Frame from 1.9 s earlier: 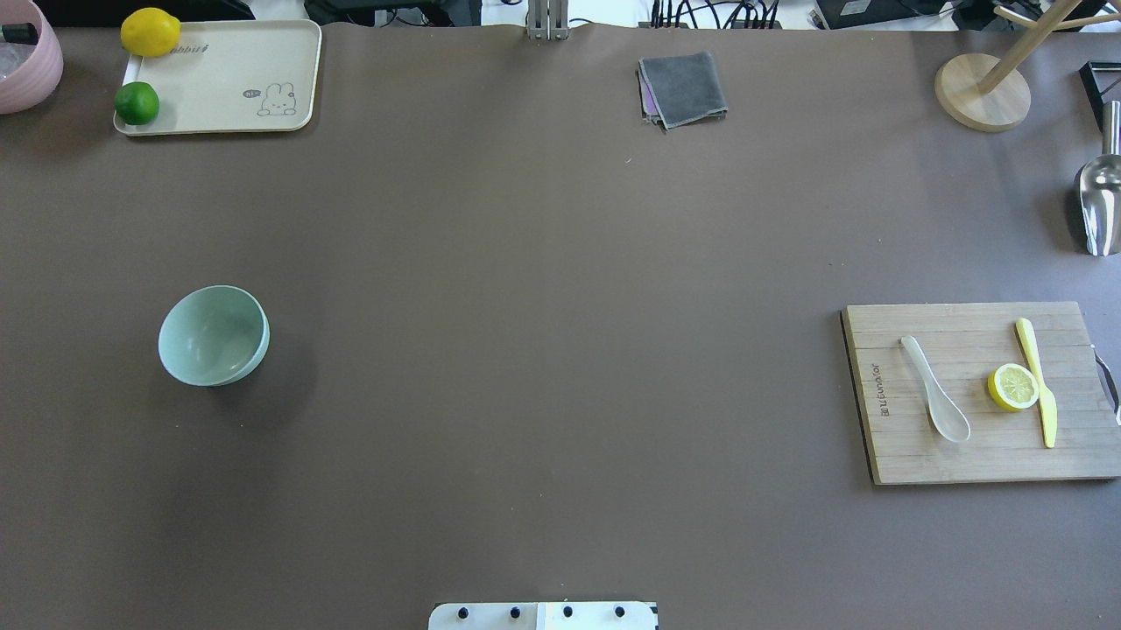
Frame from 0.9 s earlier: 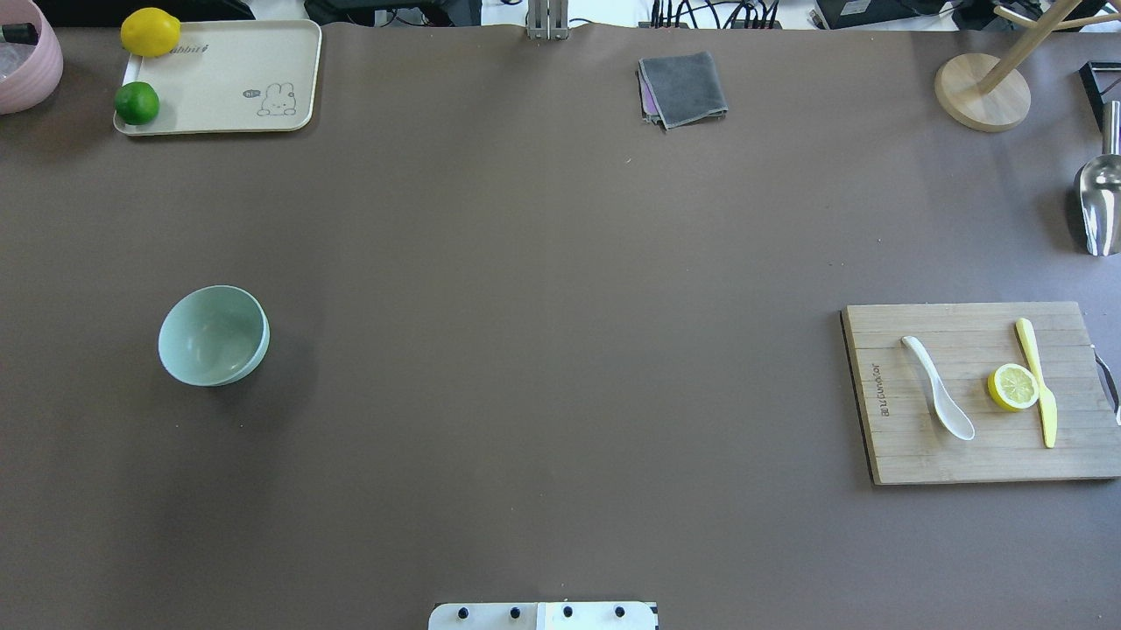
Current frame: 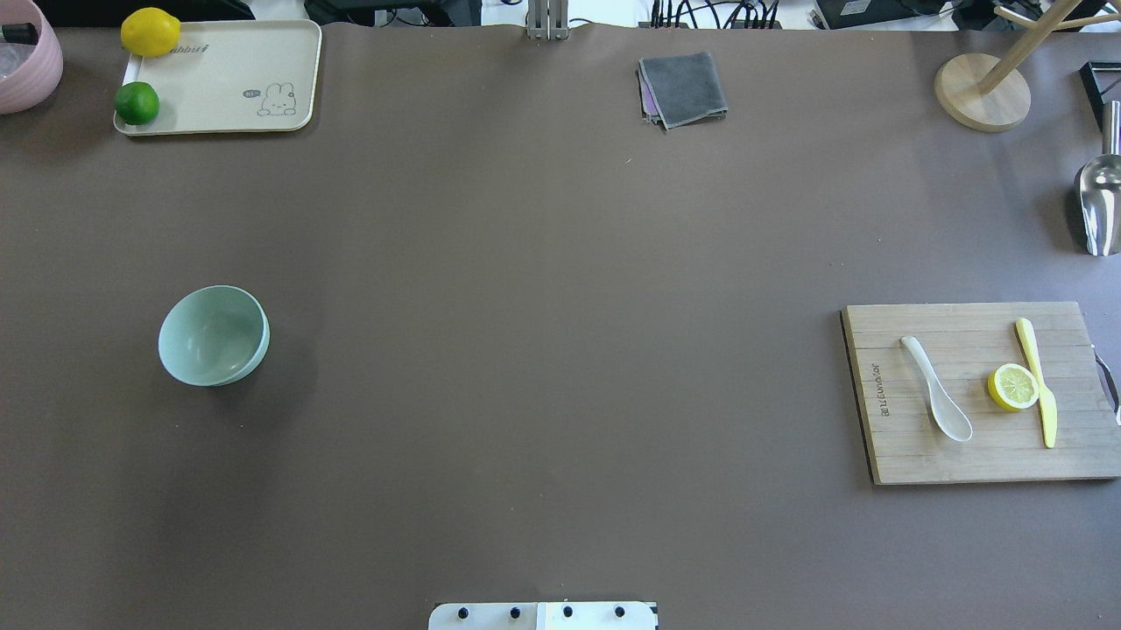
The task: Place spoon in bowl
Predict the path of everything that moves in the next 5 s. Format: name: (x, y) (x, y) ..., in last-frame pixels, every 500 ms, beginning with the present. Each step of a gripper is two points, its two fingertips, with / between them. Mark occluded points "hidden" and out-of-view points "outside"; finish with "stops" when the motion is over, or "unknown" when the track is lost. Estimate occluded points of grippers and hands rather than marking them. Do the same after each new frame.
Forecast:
mint green bowl: (214, 336) (214, 336) (214, 336) (214, 336) (214, 336) (214, 336) (214, 336) (220, 331) (246, 307) (271, 284) (335, 272)
robot's left gripper: outside outside outside outside (5, 202)/(60, 208) (70, 240)/(124, 242) (121, 285)/(175, 292) (142, 317)/(192, 326) (181, 323)/(189, 325) (221, 298)/(223, 298) (367, 231)/(370, 230)
robot's right gripper: outside outside outside outside outside outside outside outside outside outside (1076, 198)/outside

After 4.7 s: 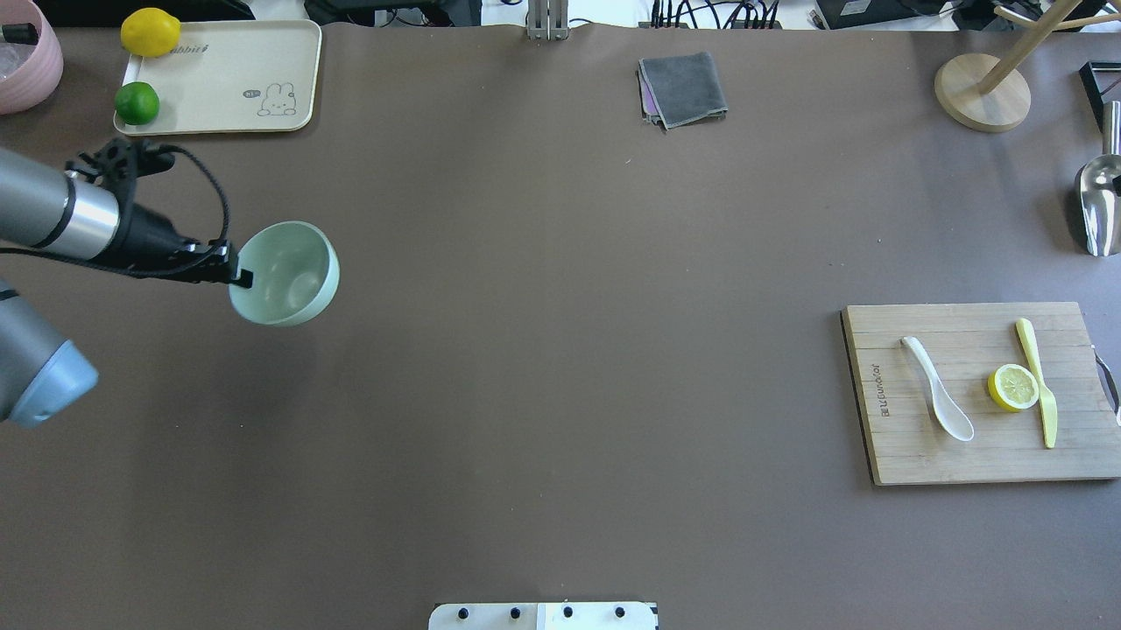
mint green bowl: (284, 273) (381, 271) (478, 269) (546, 269) stops
robot's left gripper: (282, 255)/(285, 255) (432, 248)/(434, 247) (502, 277)/(505, 276) (498, 279)/(501, 279) (473, 281)/(509, 275) (421, 227)/(487, 216) (306, 192)/(378, 198) (282, 185)/(355, 193) stops
robot's right gripper: (1102, 192)/outside (1051, 205)/(1119, 214) (992, 229)/(1063, 241) (975, 238)/(1045, 251) (964, 249)/(1035, 260) (949, 294)/(1017, 296) (918, 340)/(982, 331) (904, 358)/(967, 347) (900, 357)/(956, 347) (903, 359)/(944, 353) (911, 362)/(928, 360)

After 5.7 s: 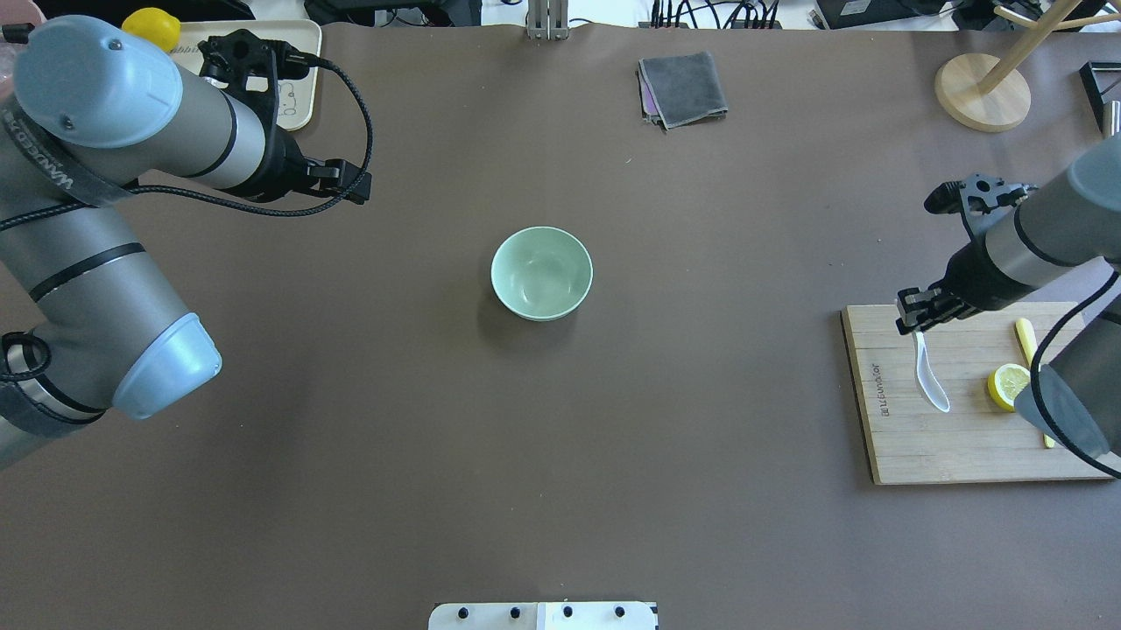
white soup spoon: (927, 366) (835, 277) (729, 214) (607, 200) (582, 229) (560, 254) (556, 259) (552, 264) stops
robot's left gripper: (286, 186)/(358, 194) (235, 167)/(308, 183) (124, 161)/(197, 183) (84, 167)/(159, 188) (81, 168)/(156, 189) (83, 169)/(157, 191) (85, 169)/(158, 192) (81, 165)/(155, 188) (39, 153)/(117, 173) outside outside
robot's right gripper: (899, 330)/(911, 329) (835, 234)/(848, 233) (720, 169)/(734, 171) (608, 168)/(621, 172) (574, 195)/(586, 198) (567, 215)/(579, 218) (555, 217)/(578, 224) (543, 189)/(605, 211) (706, 168)/(774, 179) (968, 167)/(1035, 167) outside

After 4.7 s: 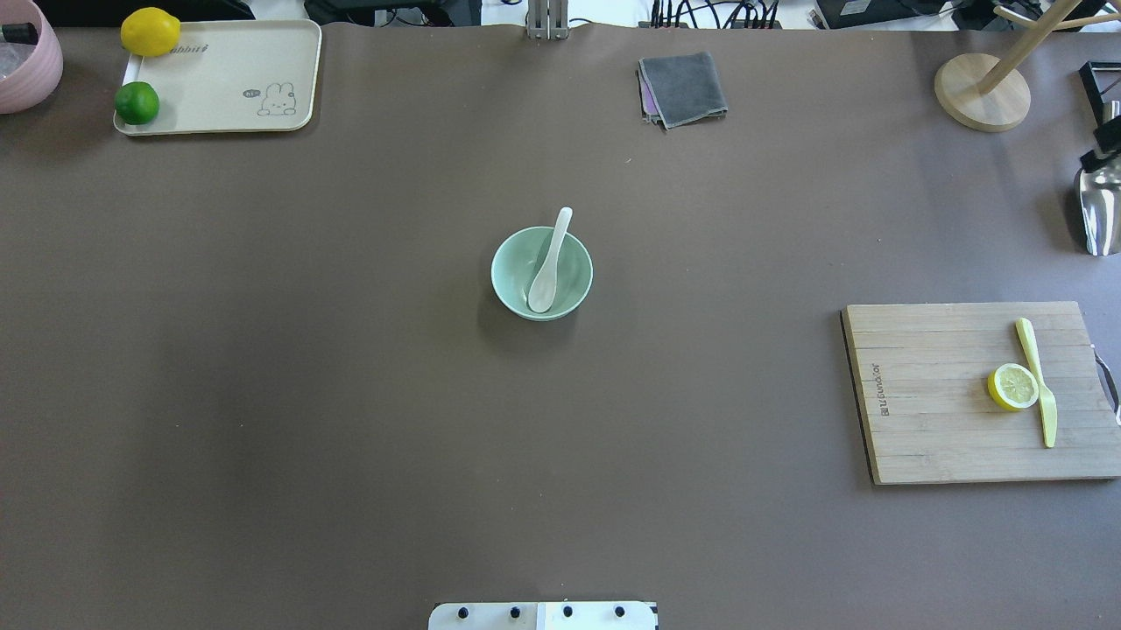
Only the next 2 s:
robot's right gripper: (1083, 169)/outside outside outside outside outside

